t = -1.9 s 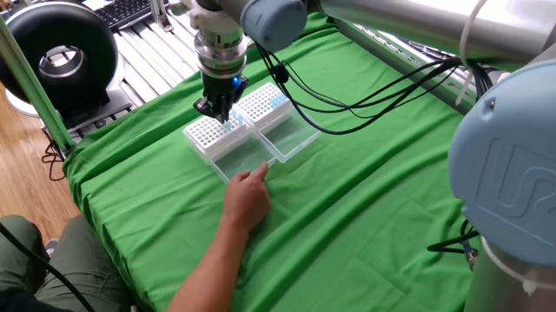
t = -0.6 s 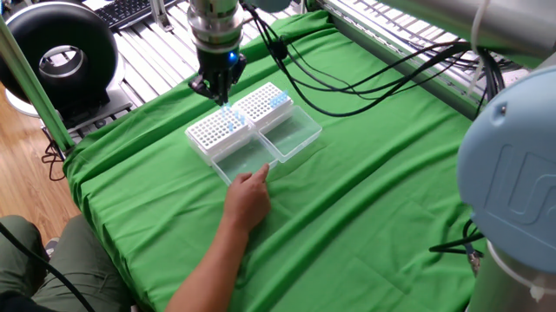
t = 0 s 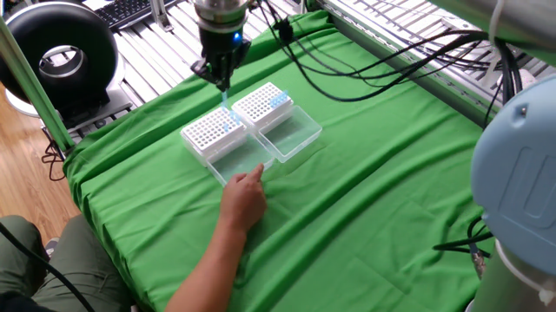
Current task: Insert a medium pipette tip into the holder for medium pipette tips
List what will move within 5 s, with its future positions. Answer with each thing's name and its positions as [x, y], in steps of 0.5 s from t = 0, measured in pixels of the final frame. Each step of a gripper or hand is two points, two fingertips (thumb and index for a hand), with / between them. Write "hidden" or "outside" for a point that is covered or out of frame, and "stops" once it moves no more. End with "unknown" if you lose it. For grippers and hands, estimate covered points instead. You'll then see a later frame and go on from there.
white tip box with open clear lid: [227, 146] [240, 157] [246, 159] stops
blue pipette tip: [225, 99] [240, 91] [261, 93] [270, 98] [274, 101] [271, 101] [269, 101] [271, 100] [270, 99] [267, 100] [269, 105]
blue pipette tip: [223, 112] [235, 122] [241, 124] stops
blue pipette tip: [232, 116] [243, 127] [249, 128] stops
human hand: [244, 174]/[261, 165] [258, 182]/[279, 174] [263, 185]/[284, 177] stops
gripper: [221, 90]/[222, 90] [239, 83]/[240, 83] [262, 86]/[262, 86] [271, 90]/[272, 90] [271, 92]/[271, 92] [268, 92]/[268, 92] [266, 92]/[267, 92] [267, 91]/[267, 91] [266, 90]/[266, 90] stops

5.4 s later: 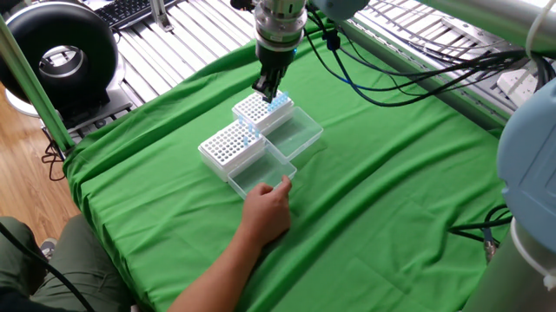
human hand: [267, 185]/[286, 177] [267, 185]/[286, 177] [267, 185]/[286, 177] [266, 185]/[286, 176] [266, 184]/[285, 176] [265, 184]/[285, 176] [261, 185]/[272, 181] stops
gripper: [265, 103]/[271, 96] [263, 111]/[269, 103] [249, 119]/[256, 113] [236, 122]/[244, 116] [234, 122]/[241, 115] [235, 121]/[243, 115] [236, 121]/[243, 114] [235, 122]/[242, 115] [236, 122]/[240, 117] [241, 119]/[241, 119] [245, 113]/[245, 113]

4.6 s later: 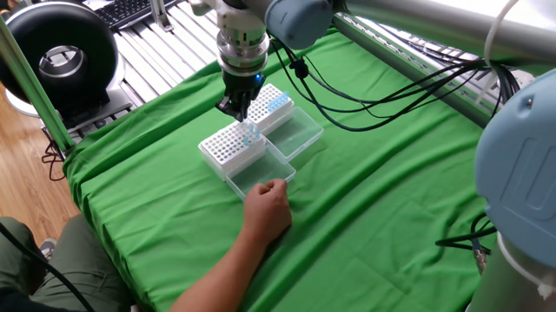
white tip box with open clear lid: [247, 159] [248, 158] [258, 166] [264, 172] stops
blue pipette tip: [242, 124] [246, 120] [246, 111] [248, 105] [256, 99] [264, 98] [268, 101] [268, 102] [267, 103] [267, 105] [267, 109]
blue pipette tip: [251, 129] [255, 127] [261, 133] [268, 139] stops
human hand: [261, 184]/[269, 183] [262, 185]/[269, 184] [273, 188]/[281, 188] [288, 196]/[298, 193] stops
gripper: [241, 119]/[241, 119] [245, 113]/[245, 112] [243, 102]/[243, 102] [244, 98]/[244, 97] [252, 92]/[252, 92] [261, 91]/[261, 91] [265, 92]/[265, 92] [265, 94]/[265, 93] [264, 94]/[265, 94] [263, 96]/[264, 95] [264, 105]/[269, 98]

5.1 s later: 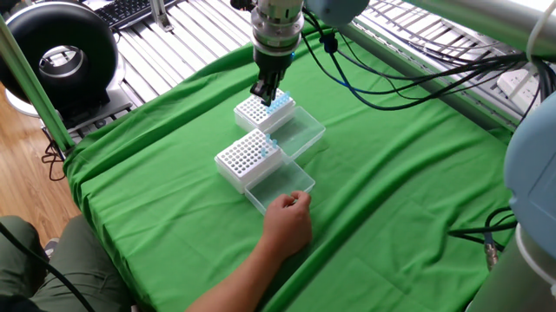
blue pipette tip: [268, 139] [268, 139] [268, 139] [268, 139] [268, 139] [268, 139] [268, 139] [268, 139] [267, 136] [266, 131] [263, 114]
gripper: [264, 106]/[269, 99] [264, 117]/[270, 110] [263, 134]/[273, 125] [263, 140]/[272, 133] [262, 142]/[270, 135] [263, 143]/[269, 138] [265, 143]/[269, 140] [265, 141]/[268, 138] [265, 136]/[268, 134] [264, 125]/[266, 124] [262, 109]/[264, 107]

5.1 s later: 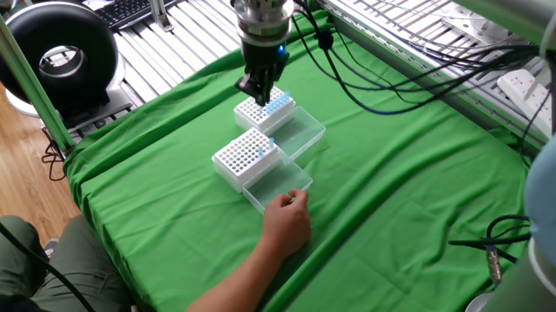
blue pipette tip: [262, 111] [258, 101] [259, 99] [261, 101] [264, 104] [265, 107] stops
gripper: [261, 105]/[263, 103] [258, 93]/[259, 92] [258, 92]/[259, 90] [261, 95]/[262, 94] [264, 99]/[265, 98] [266, 102]/[266, 101] stops

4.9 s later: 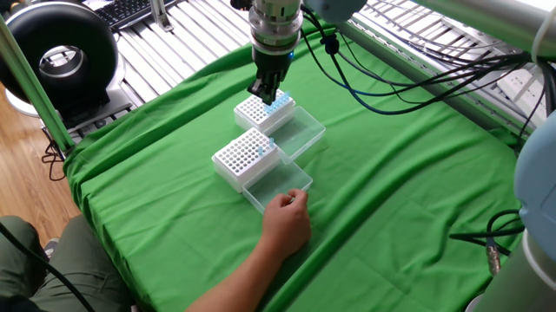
gripper: [267, 103]/[268, 102] [265, 106]/[269, 102] [266, 110]/[271, 103] [264, 121]/[271, 114] [261, 142]/[269, 135] [261, 155]/[270, 147] [260, 158]/[269, 151] [258, 159]/[267, 152] stops

